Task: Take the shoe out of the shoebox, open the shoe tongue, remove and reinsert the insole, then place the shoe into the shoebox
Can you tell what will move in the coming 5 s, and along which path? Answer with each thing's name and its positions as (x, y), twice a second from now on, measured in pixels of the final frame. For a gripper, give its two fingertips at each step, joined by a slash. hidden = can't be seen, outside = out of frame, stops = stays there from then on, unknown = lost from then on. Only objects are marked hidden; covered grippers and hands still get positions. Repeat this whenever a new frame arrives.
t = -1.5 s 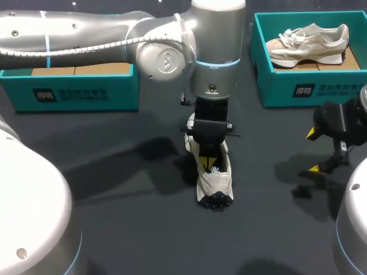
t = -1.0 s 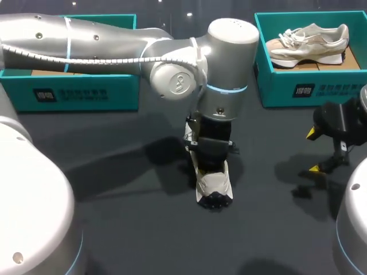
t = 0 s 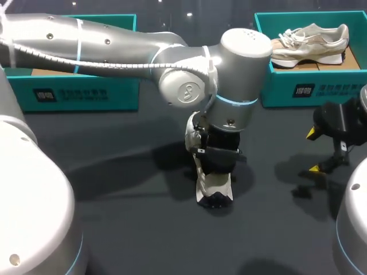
robot's left gripper: (210, 183)/(210, 183) (216, 177)/(216, 177) (212, 182)/(212, 182) (219, 175)/(219, 175) (213, 161)/(213, 161) (219, 158)/(205, 160) (230, 154)/(199, 158) (227, 138)/(196, 142) (220, 114)/(189, 118) (212, 92)/(191, 95) (211, 106)/(203, 107)

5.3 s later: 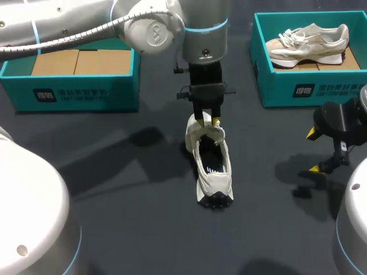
robot's left gripper: (212, 124)/(204, 125) (211, 146)/(203, 147) (212, 146)/(204, 147) (218, 145)/(210, 146) (214, 134)/(204, 136) (214, 146)/(206, 147) (212, 142)/(197, 146) (221, 139)/(188, 148) (219, 143)/(194, 163) (221, 154)/(210, 183) (217, 157)/(222, 187)

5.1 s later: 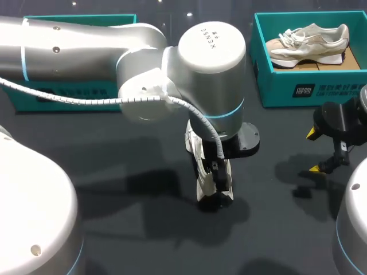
white sneaker with black heel: (209, 160) (209, 160) (209, 160) (209, 160) (209, 151) (198, 107) (188, 73) (183, 52) (154, 26) (135, 12) (107, 2)
robot's left gripper: (218, 159)/(223, 189) (219, 172)/(225, 201) (216, 179)/(224, 208) (218, 187)/(222, 202) (220, 189)/(222, 195) (212, 151)/(213, 157) (193, 108)/(194, 113) (195, 102)/(197, 108) (163, 60)/(165, 65) (144, 48)/(146, 53) (105, 15)/(106, 20)

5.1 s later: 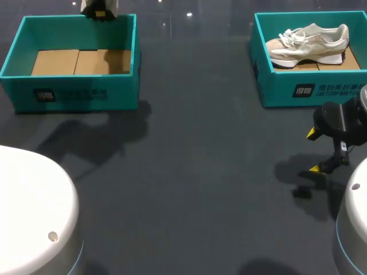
white sneaker with black heel: (100, 0) (95, 0) (65, 0) (59, 0) (60, 0) (52, 0) (61, 15) (65, 26) (67, 35) (70, 42) (76, 52)
robot's left gripper: (101, 10)/(101, 15) (94, 6)/(95, 11) (63, 8)/(63, 11) (39, 18)/(36, 22) (30, 22)/(26, 25) (11, 9)/(6, 12) (12, 23)/(6, 24) (16, 29)/(9, 29) (25, 44)/(19, 43) (23, 43)/(17, 43) (29, 54)/(24, 54)

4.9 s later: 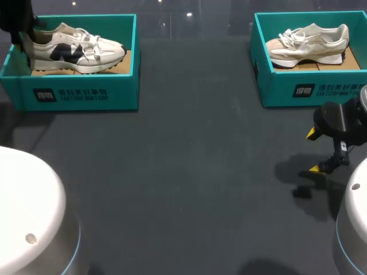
white sneaker with black heel: (76, 50) (77, 59) (76, 66) (80, 71) (81, 74) stops
robot's left gripper: (28, 52)/(22, 52) (32, 65)/(27, 64) (29, 72)/(24, 72) (37, 78)/(31, 78) (38, 84)/(33, 83) (42, 84)/(31, 84) (50, 76)/(24, 75) (45, 56)/(16, 56) (27, 36)/outside (19, 32)/outside (19, 32)/outside
robot's right gripper: (312, 172)/(309, 143) (312, 172)/(309, 143) (312, 172)/(309, 143) (312, 172)/(309, 143) (312, 172)/(309, 143) (312, 172)/(309, 143) (312, 172)/(309, 143) (312, 172)/(309, 143) (312, 172)/(309, 143) (312, 172)/(309, 143) (325, 134)/(323, 105)

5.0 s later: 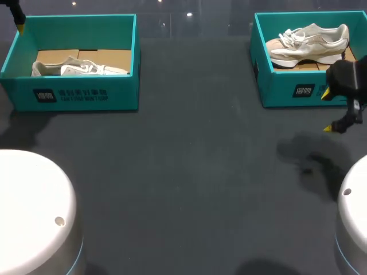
robot's right gripper: (325, 134)/(323, 105) (342, 85)/(343, 60) (336, 53)/(346, 32) (325, 20)/(346, 10) (329, 11)/(356, 6) (326, 15)/(354, 9) (329, 28)/(358, 24) (328, 28)/(356, 22) (331, 36)/(357, 31) (334, 45)/(353, 41) (334, 48)/(352, 46)

